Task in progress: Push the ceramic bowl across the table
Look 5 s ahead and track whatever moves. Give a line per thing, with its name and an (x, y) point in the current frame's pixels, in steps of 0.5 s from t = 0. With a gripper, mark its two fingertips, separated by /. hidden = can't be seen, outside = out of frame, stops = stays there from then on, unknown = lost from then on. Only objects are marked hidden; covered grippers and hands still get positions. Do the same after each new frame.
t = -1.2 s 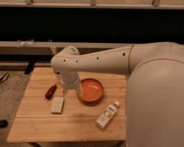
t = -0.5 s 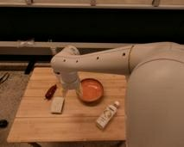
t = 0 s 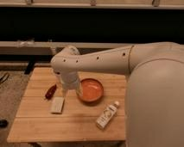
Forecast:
orange ceramic bowl: (90, 91) (90, 91) (90, 91) (90, 91) (90, 91) (90, 90) (89, 89) (94, 89) (96, 88) (101, 87) (108, 86)
robot's right gripper: (64, 96)/(82, 94) (64, 96)/(82, 94) (64, 96)/(82, 94) (68, 97)/(84, 95) (76, 94)/(91, 92) (76, 95)/(90, 93) (77, 95)/(90, 93) (77, 94)/(91, 91) (79, 95)/(93, 92) (86, 93)/(99, 91) (93, 91)/(107, 90)

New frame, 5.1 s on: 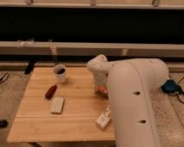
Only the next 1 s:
orange ceramic bowl: (110, 86) (115, 84) (116, 84)
robot's right gripper: (94, 91)/(108, 90) (99, 89)/(113, 89) (99, 87)/(112, 88)

